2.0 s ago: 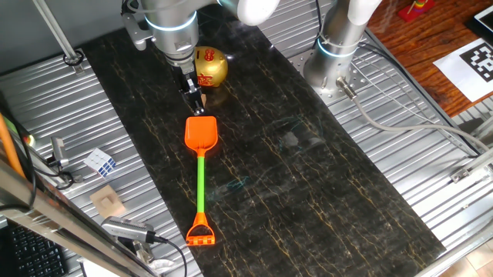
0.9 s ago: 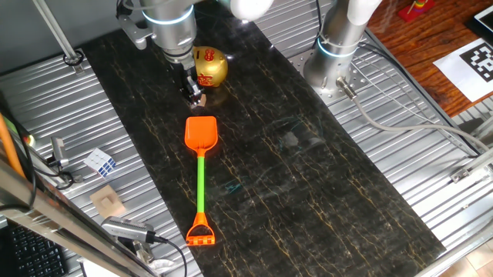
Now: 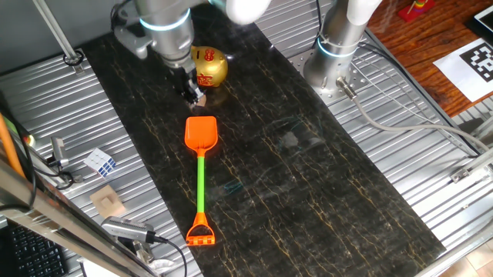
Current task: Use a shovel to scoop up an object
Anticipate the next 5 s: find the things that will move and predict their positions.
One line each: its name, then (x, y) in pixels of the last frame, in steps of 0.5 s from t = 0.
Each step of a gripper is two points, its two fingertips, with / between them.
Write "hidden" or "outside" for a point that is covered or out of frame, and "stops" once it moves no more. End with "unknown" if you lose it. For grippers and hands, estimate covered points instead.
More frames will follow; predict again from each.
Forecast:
gripper: (191, 112)/(191, 112) (194, 120)/(194, 120) (194, 120)/(194, 120) (194, 120)/(194, 120) (193, 120)/(193, 120) (190, 142)/(190, 142) (191, 162)/(189, 162) (199, 174)/(187, 172) (205, 187)/(192, 184) stops

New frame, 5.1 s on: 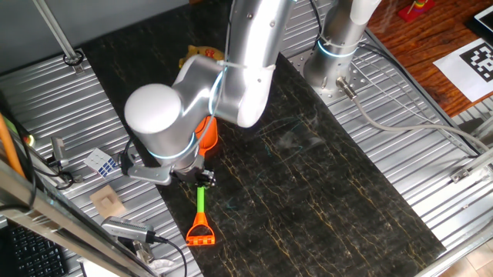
gripper: (206, 187)/(193, 185) (205, 186)/(192, 186) (206, 186)/(193, 185) (205, 189)/(192, 188) (207, 196)/(194, 194) (207, 200)/(194, 197) (207, 203)/(194, 201) (207, 204)/(194, 202) (207, 204)/(195, 202) (207, 204)/(194, 202) (211, 200)/(198, 198)

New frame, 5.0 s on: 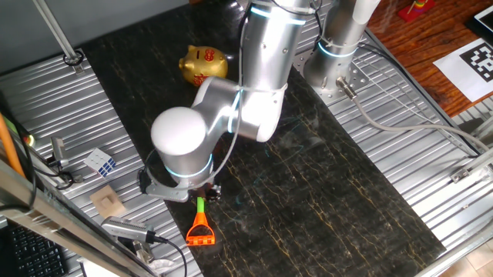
orange and green toy shovel: (201, 179) (201, 179) (201, 179) (201, 179) (201, 179) (202, 179) (202, 179) (204, 179) (207, 179) (206, 174) (204, 166)
gripper: (211, 200)/(198, 198) (211, 197)/(198, 196) (210, 197)/(197, 196) (211, 196)/(198, 195) (211, 196)/(198, 196) (212, 195)/(199, 195) (213, 194)/(200, 194) (213, 193)/(201, 193) (212, 193)/(202, 193) (209, 190)/(204, 190) (205, 181)/(200, 180)

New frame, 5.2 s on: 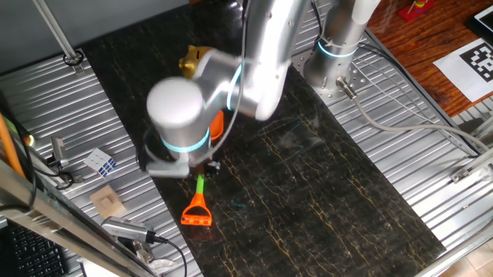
orange and green toy shovel: (203, 163) (198, 160) (194, 158) (190, 155) (190, 152) (189, 149) (188, 145) (188, 142) (190, 138) stops
gripper: (202, 177)/(198, 177) (194, 176)/(189, 176) (192, 170)/(187, 169) (191, 168)/(186, 168) (190, 163)/(185, 163) (189, 161)/(185, 161) (189, 157)/(184, 157) (189, 153)/(185, 153) (191, 149)/(186, 149) stops

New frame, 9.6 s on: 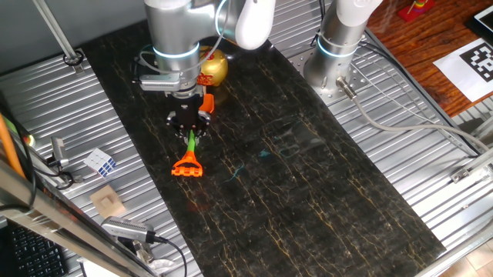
orange and green toy shovel: (193, 132) (193, 132) (194, 130) (194, 131) (194, 137) (194, 140) (198, 140) (206, 139) (216, 138) (222, 138) (227, 141)
small wooden cube: (201, 91) (201, 90) (201, 91) (202, 92) (202, 95) (203, 96) (206, 96) (212, 94) (218, 94) (223, 95) (227, 97)
gripper: (195, 144)/(190, 144) (195, 144)/(191, 144) (196, 142)/(192, 142) (196, 144)/(191, 144) (194, 151)/(190, 151) (194, 155)/(190, 155) (198, 154)/(193, 154) (207, 153)/(202, 153) (219, 151)/(214, 151) (227, 151)/(222, 152) (230, 154)/(226, 155)

